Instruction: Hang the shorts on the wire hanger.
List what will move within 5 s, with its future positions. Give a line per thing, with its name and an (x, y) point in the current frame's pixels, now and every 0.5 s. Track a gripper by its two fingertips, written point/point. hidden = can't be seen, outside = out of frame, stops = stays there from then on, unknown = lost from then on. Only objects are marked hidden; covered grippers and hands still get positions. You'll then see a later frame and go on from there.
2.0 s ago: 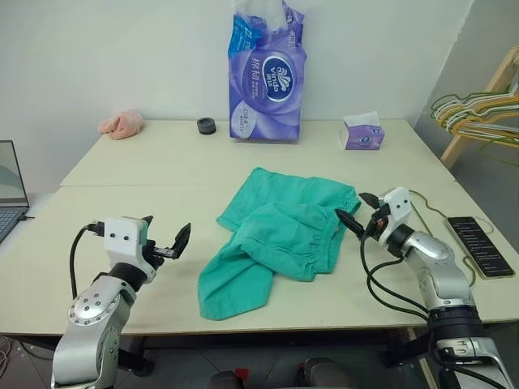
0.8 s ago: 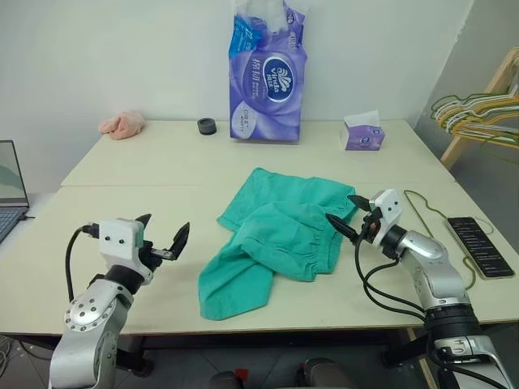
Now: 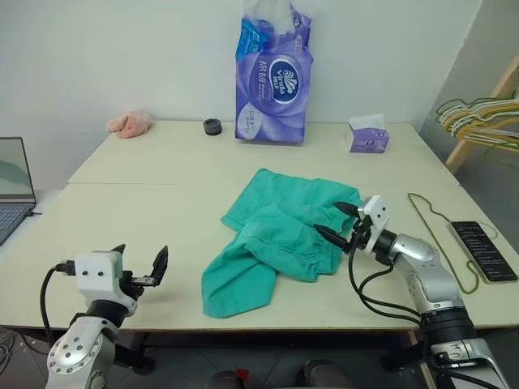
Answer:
green shorts: (277, 237) (282, 237) (282, 236) (275, 235) (273, 231) (271, 228) (267, 225) (255, 231) (256, 170) (235, 100) (232, 217)
olive green wire hanger: (451, 236) (457, 241) (459, 239) (447, 233) (446, 230) (444, 227) (443, 226) (442, 227) (436, 216) (430, 210) (422, 209)
left gripper: (125, 244)/(166, 246) (131, 231)/(173, 235) (178, 239)/(210, 257) (222, 253)/(242, 278) (230, 254)/(246, 271) (237, 255)/(250, 264) (225, 259)/(230, 262) (195, 254)/(199, 257) (205, 133)/(208, 137) outside (182, 271)/(183, 275)
right gripper: (332, 203)/(313, 224) (332, 200)/(312, 221) (327, 220)/(318, 254) (313, 251)/(315, 290) (309, 242)/(310, 267) (305, 232)/(305, 245) (306, 226)/(306, 231) (324, 231)/(326, 237) (311, 131)/(313, 136) outside (293, 205)/(294, 209)

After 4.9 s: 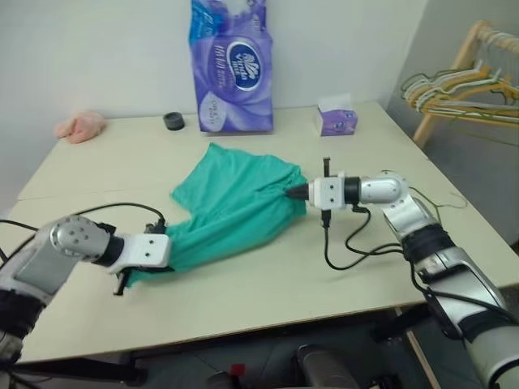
green shorts: (230, 210) (239, 246) (241, 257) (247, 268) (248, 273) (247, 274) (243, 276) (244, 276) (246, 276) (248, 275) (251, 273)
olive green wire hanger: (422, 208) (422, 211) (420, 210) (421, 211) (421, 211) (420, 210) (413, 208) (406, 210) (368, 186) (309, 181) (274, 188)
left gripper: (180, 264)/(181, 268) (192, 298)/(193, 303) (193, 333)/(190, 352) (206, 320)/(192, 371) (220, 255)/(225, 296) (240, 232)/(248, 271) (250, 218)/(254, 260) (249, 195)/(256, 234) (216, 167)/(232, 197) (199, 176)/(216, 201) (211, 206)/(220, 225)
right gripper: (285, 191)/(285, 194) (326, 261)/(327, 265) (325, 264)/(342, 296) (314, 244)/(329, 287) (336, 203)/(326, 232) (392, 194)/(376, 201) (408, 206)/(398, 212) (411, 215)/(406, 219) (379, 181)/(378, 184) (321, 164)/(321, 167) (288, 166)/(288, 170)

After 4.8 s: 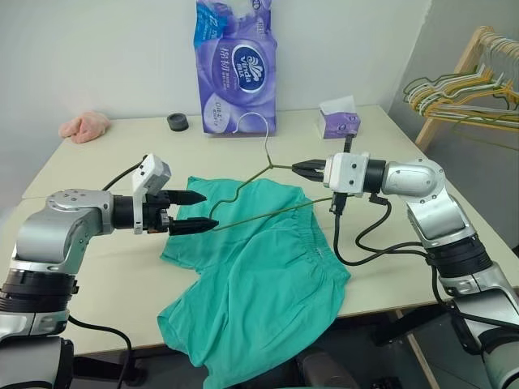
green shorts: (251, 273) (249, 274) (247, 274) (247, 274) (247, 274) (247, 274) (247, 274) (246, 274) (242, 275) stops
olive green wire hanger: (278, 187) (269, 189) (260, 190) (261, 195) (271, 211) (272, 215) (295, 217) (350, 217) (367, 227) (359, 231) (344, 231)
left gripper: (208, 199)/(220, 223) (215, 217)/(222, 229) (221, 231)/(223, 233) (220, 233)/(222, 236) (221, 239)/(221, 242) (216, 224)/(219, 235) (202, 213)/(210, 231) (174, 208)/(190, 231) (168, 209)/(185, 233) stops
right gripper: (291, 165)/(291, 169) (283, 168)/(283, 172) (279, 170)/(280, 182) (292, 184)/(295, 217) (301, 205)/(306, 235) (306, 222)/(308, 237) (326, 236)/(326, 241) (368, 245)/(367, 249) (383, 258)/(382, 261) (374, 263)/(373, 266) (360, 262)/(358, 265)

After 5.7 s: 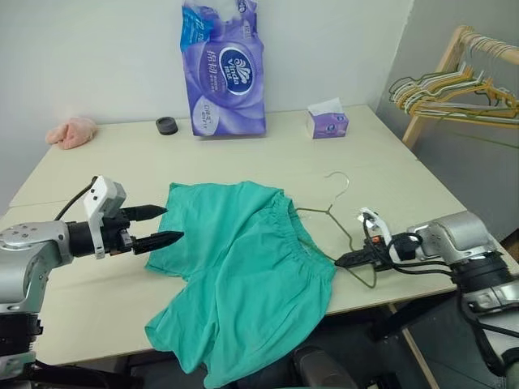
green shorts: (238, 276) (236, 269) (231, 263) (226, 270) (227, 275) (227, 277) (228, 278) (225, 278) stops
olive green wire hanger: (322, 230) (295, 201) (270, 182) (254, 197) (252, 203) (252, 210) (252, 217) (252, 216) (252, 216) (252, 216) (252, 208)
left gripper: (168, 210)/(185, 233) (165, 186)/(185, 207) (156, 138)/(182, 160) (195, 161)/(208, 194) (203, 194)/(218, 224) (206, 201)/(215, 220) (209, 209)/(212, 215) (207, 210)/(209, 213) stops
right gripper: (335, 261)/(334, 264) (303, 233)/(303, 236) (282, 217)/(281, 220) (282, 226)/(282, 230) (286, 224)/(285, 230) (306, 208)/(302, 227) (326, 192)/(319, 223) (324, 207)/(317, 235) (303, 215)/(297, 239) (286, 224)/(283, 238) (287, 223)/(286, 226)

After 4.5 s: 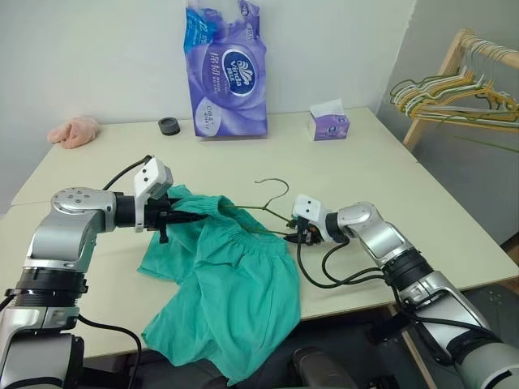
green shorts: (222, 279) (221, 279) (221, 278) (221, 279) (221, 278) (222, 276) (222, 274) (222, 273) (227, 269) (250, 259) (247, 262)
olive green wire hanger: (252, 216) (252, 208) (247, 201) (246, 202) (245, 199) (243, 197) (241, 195) (239, 193) (239, 183) (243, 184) (232, 186)
left gripper: (207, 212)/(209, 216) (206, 212)/(208, 216) (200, 214)/(205, 222) (195, 208)/(207, 235) (202, 217)/(208, 229) (204, 215)/(209, 223) (207, 212)/(210, 217) (209, 210)/(211, 214) (208, 203)/(210, 206) (211, 204)/(214, 207) (196, 200)/(198, 202)
right gripper: (286, 224)/(283, 238) (287, 223)/(286, 226) (288, 218)/(288, 222) (290, 219)/(290, 223) (292, 221)/(291, 227) (294, 230)/(289, 243) (297, 239)/(287, 259) (293, 247)/(280, 265) (284, 246)/(280, 249) (310, 214)/(308, 217) (314, 226)/(312, 228)

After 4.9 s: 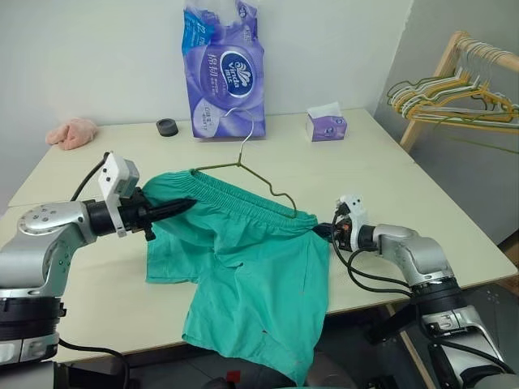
green shorts: (247, 261) (250, 264) (254, 263) (254, 266) (253, 267) (253, 268) (253, 271) (256, 268) (261, 266) (266, 269) (271, 270)
olive green wire hanger: (231, 184) (234, 194) (237, 200) (244, 204) (248, 206) (250, 208) (254, 215) (259, 212) (266, 210) (272, 213) (277, 214)
left gripper: (195, 199)/(198, 201) (198, 205)/(200, 208) (201, 210)/(204, 212) (210, 215)/(212, 218) (214, 220)/(216, 222) (215, 222)/(218, 225) (213, 222)/(216, 224) (196, 206)/(206, 219) (184, 204)/(200, 223) (191, 212)/(197, 220) (195, 217)/(198, 220)
right gripper: (313, 227)/(311, 229) (317, 221)/(315, 223) (316, 210)/(315, 212) (305, 208)/(298, 229) (303, 210)/(293, 236) (292, 219)/(281, 244) (283, 231)/(277, 242) (291, 234)/(287, 240) (301, 236)/(299, 239) (308, 240)/(305, 243) (316, 241)/(313, 245)

